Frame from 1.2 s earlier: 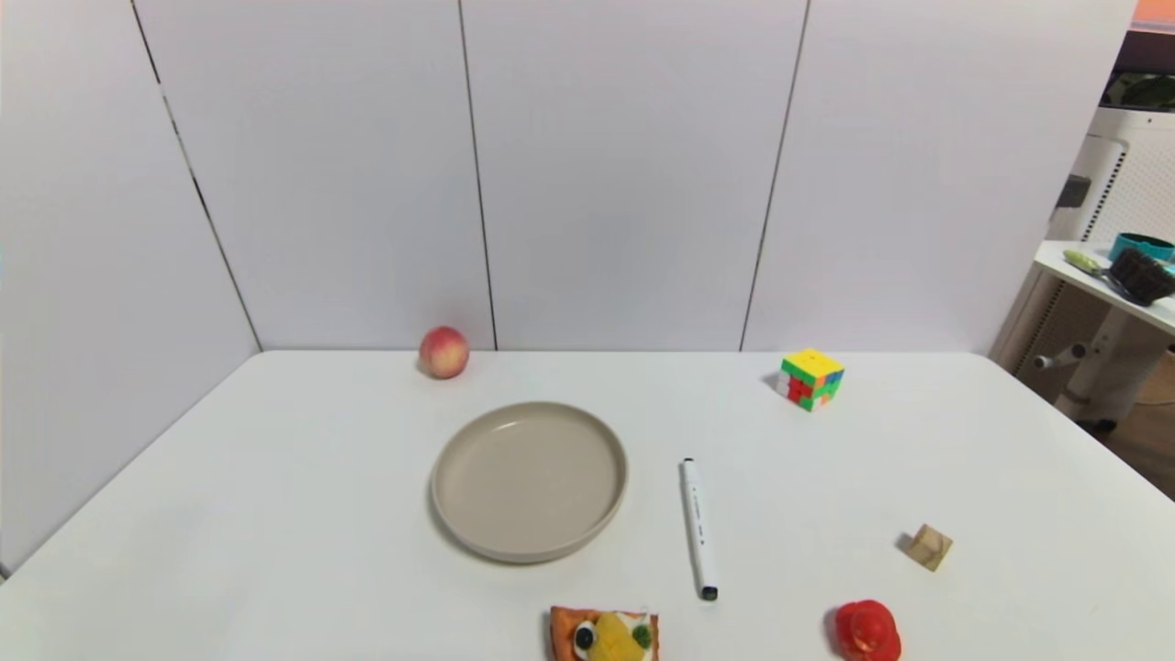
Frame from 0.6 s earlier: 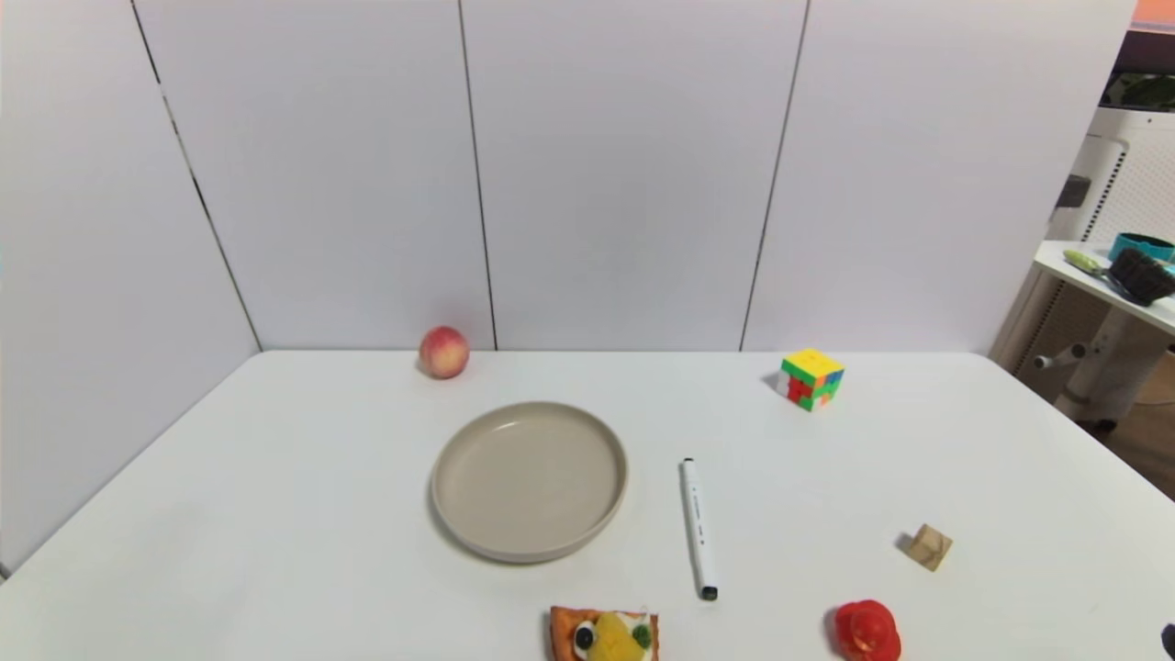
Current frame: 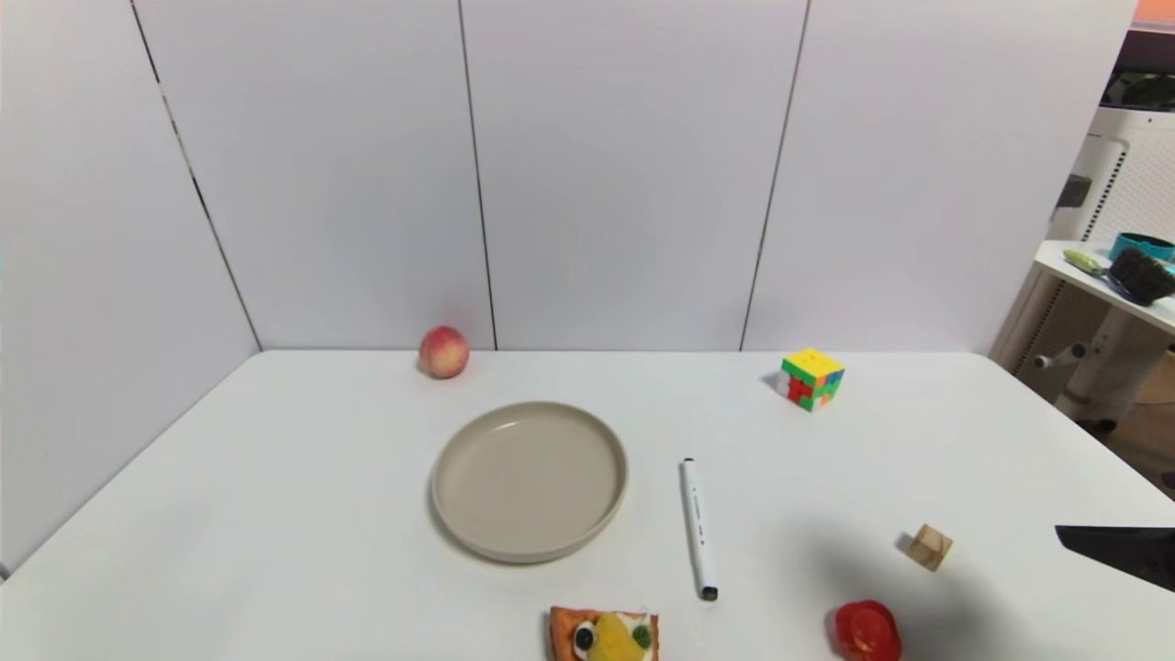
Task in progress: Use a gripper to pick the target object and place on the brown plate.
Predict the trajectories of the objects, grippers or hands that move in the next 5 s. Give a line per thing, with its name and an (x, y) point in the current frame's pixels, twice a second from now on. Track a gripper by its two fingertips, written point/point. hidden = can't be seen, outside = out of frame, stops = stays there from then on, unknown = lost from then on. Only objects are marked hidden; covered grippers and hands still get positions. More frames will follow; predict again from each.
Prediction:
small wooden block: (929, 547) (929, 547) (929, 547) (929, 547) (929, 547) (929, 547) (932, 545) (915, 494) (806, 419) (640, 376) (549, 450)
robot's right gripper: (1077, 548)/outside (1058, 588)/(1106, 505) (995, 600)/(1030, 525) (947, 584)/(984, 515) (936, 589)/(973, 522) (921, 573)/(960, 511) (939, 566)/(958, 534) (941, 542)/(948, 530) (807, 372)/(814, 362) (637, 385)/(647, 374) (583, 430)/(604, 403)

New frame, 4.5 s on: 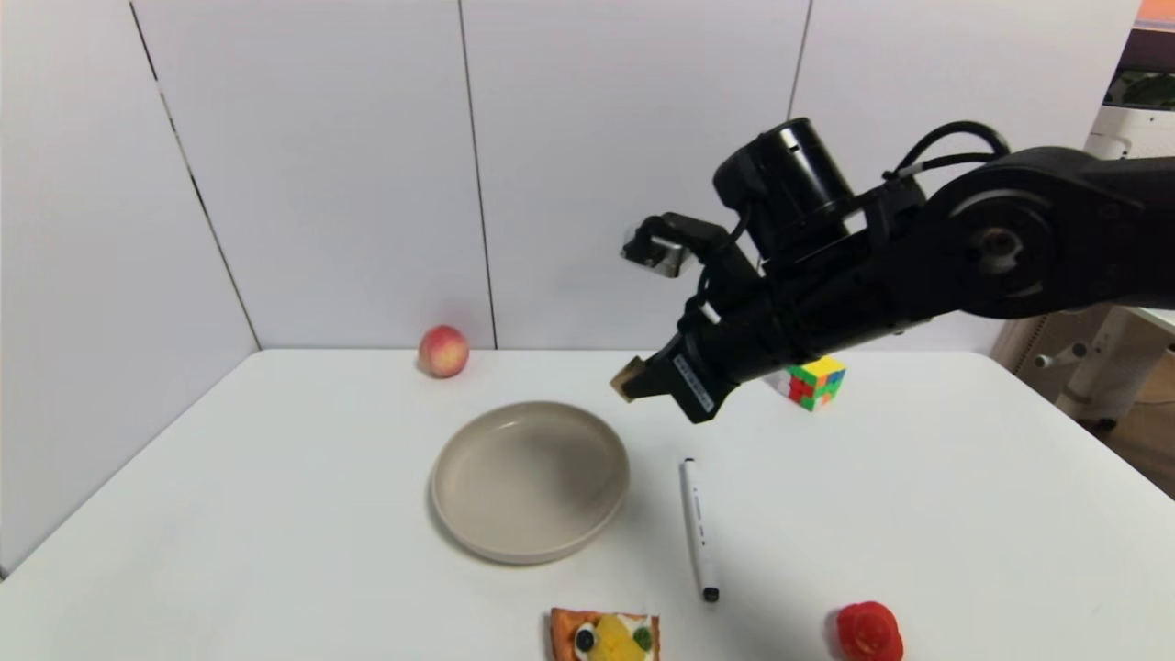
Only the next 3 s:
small wooden block: (632, 380) (543, 455) (500, 490) stops
robot's right gripper: (629, 388)/(638, 377) (581, 431)/(605, 402) (598, 397)/(644, 350) (972, 445)/(1041, 401) (1143, 657)/outside outside outside

